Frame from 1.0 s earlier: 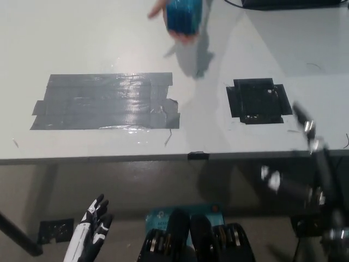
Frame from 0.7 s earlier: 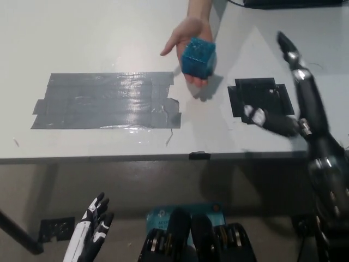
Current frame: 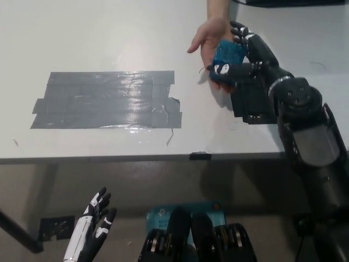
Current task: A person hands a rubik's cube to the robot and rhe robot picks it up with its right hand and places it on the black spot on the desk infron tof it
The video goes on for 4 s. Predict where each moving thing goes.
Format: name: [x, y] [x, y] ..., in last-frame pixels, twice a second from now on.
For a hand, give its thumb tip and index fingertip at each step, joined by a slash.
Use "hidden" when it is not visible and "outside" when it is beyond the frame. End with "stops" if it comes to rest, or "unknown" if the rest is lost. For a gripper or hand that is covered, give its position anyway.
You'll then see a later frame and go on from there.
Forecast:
blue rubik's cube: [228, 61] [227, 51] [236, 54] [254, 37] [264, 55] [260, 92] [258, 99] [256, 98] [252, 98]
human hand: [188, 52]/[217, 88] [188, 44]/[219, 82] [194, 41]/[217, 84] [210, 7]/[218, 16] outside outside outside outside outside
left robot hand: [114, 208]/[105, 188] [118, 205]/[107, 184] [118, 201]/[109, 180] [119, 200]/[109, 179] [119, 200]/[109, 178] [118, 200]/[108, 178] [115, 199]/[108, 179] [113, 200]/[108, 180] [113, 202]/[108, 182]
right robot hand: [207, 68]/[231, 22] [207, 43]/[226, 20] [214, 45]/[235, 14] [235, 24]/[259, 1] [248, 40]/[271, 22] [243, 68]/[263, 38] [241, 47]/[270, 15] [246, 96]/[277, 58] [246, 176]/[270, 125]

